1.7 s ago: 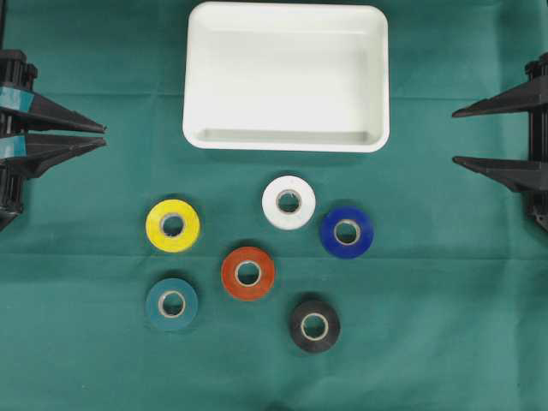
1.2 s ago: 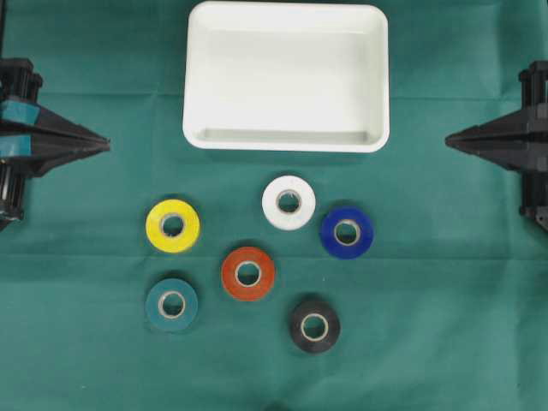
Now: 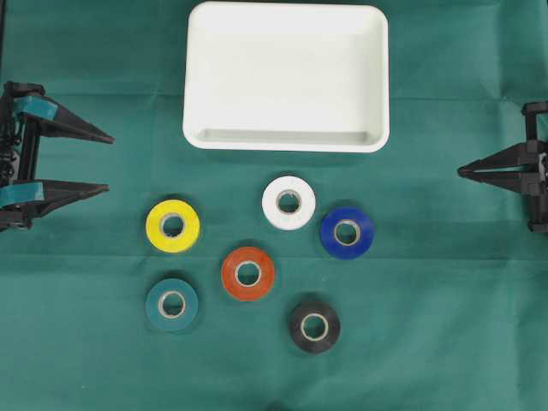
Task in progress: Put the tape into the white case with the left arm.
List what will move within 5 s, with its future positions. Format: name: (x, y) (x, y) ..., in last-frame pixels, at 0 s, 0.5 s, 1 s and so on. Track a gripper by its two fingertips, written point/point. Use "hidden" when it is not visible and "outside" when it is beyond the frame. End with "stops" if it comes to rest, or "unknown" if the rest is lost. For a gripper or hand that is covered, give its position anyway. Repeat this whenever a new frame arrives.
robot's left gripper: (111, 136)/(104, 195) (123, 137)/(117, 197) (155, 151)/(150, 206) (165, 154)/(161, 209) (166, 156)/(161, 211) (160, 194)/(148, 249) (157, 225)/(139, 279) (179, 255)/(159, 306) (188, 265)/(168, 313) (192, 266)/(174, 311) (187, 283)/(182, 296)

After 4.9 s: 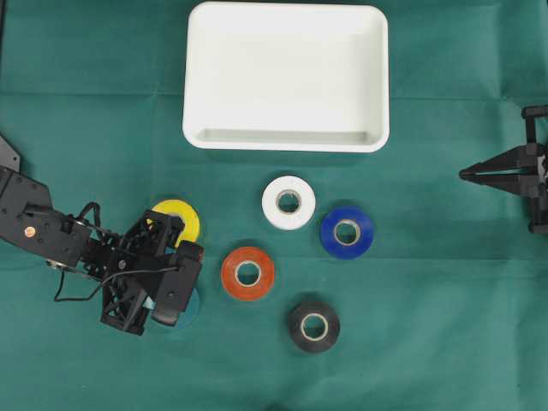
teal tape roll: (174, 303) (183, 267) (192, 230) (200, 165) (215, 86) (225, 38) (229, 39) (231, 46) (232, 51) stops
robot's left gripper: (187, 283)/(182, 295) (193, 286)/(188, 299) (195, 247)/(191, 261) (201, 140)/(203, 153) (211, 62)/(215, 75) (219, 15)/(225, 26) (222, 13)/(230, 28) (208, 4)/(228, 45) (178, 26)/(195, 73) (145, 70)/(156, 120) (146, 95)/(152, 147)

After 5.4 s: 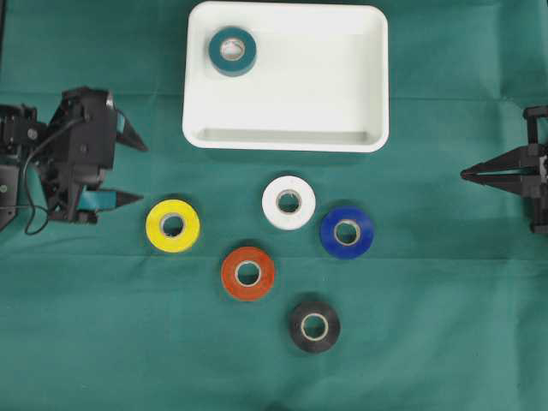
robot's left gripper: (146, 148)/(140, 201) (133, 167)/(122, 219) (139, 168)/(129, 220) (168, 185)/(155, 236) (222, 204)/(208, 254) (253, 221)/(239, 269) (257, 225)/(243, 272) (263, 229)/(250, 275) (263, 241)/(255, 266) (258, 248)/(254, 262) (248, 255)/(243, 271)

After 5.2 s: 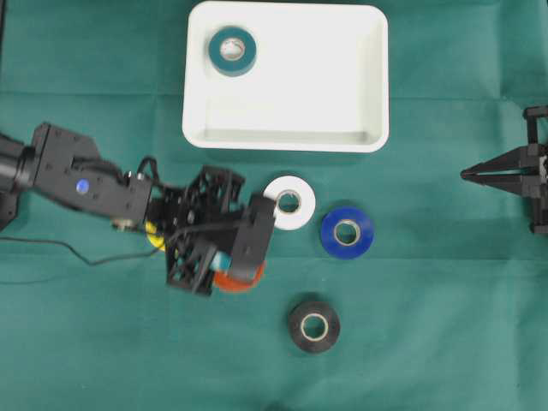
red tape roll: (237, 265) (237, 191) (236, 141) (234, 126) (232, 111) stops
robot's left gripper: (250, 241)/(245, 256) (250, 164)/(249, 179) (234, 95)/(236, 109) (226, 76)/(229, 90) (218, 62)/(229, 109) (192, 76)/(201, 127) (148, 100)/(152, 154) (116, 126)/(114, 181) (107, 136)/(103, 191) (108, 151)/(99, 206) (136, 159)/(127, 212)

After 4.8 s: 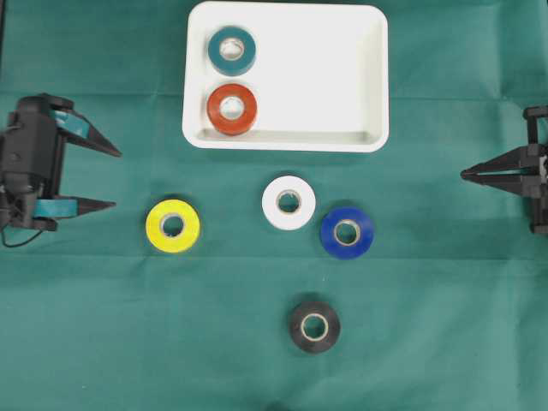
blue tape roll: (347, 232) (347, 232) (347, 232) (347, 232) (347, 232) (347, 232) (347, 232) (349, 238) (345, 226) (332, 185) (314, 129)
robot's left gripper: (118, 152)/(110, 207) (178, 179)/(166, 232) (249, 196)/(237, 248) (302, 206)/(291, 258) (339, 222)/(326, 273) (358, 235)/(341, 283) (355, 239)/(340, 279) (352, 252)/(347, 266) (352, 245)/(347, 260) (336, 213)/(332, 228) (308, 124)/(306, 139)

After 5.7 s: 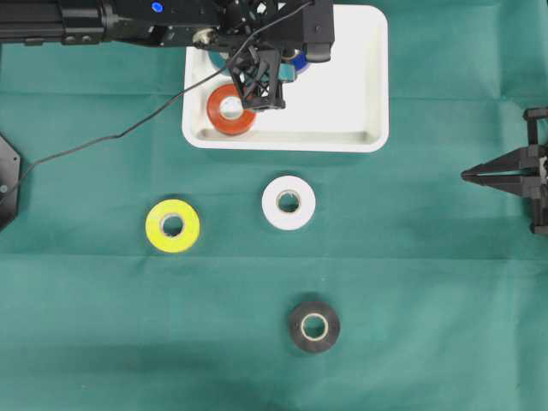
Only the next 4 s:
blue tape roll: (289, 51) (291, 55) (294, 63) stops
robot's left gripper: (296, 59)/(297, 74) (294, 43)/(296, 91) (271, 52)/(273, 102) (206, 87)/(203, 141) (139, 109)/(136, 165) (107, 121)/(105, 176) (110, 152)/(100, 206) (110, 158)/(98, 212) (144, 180)/(129, 232)

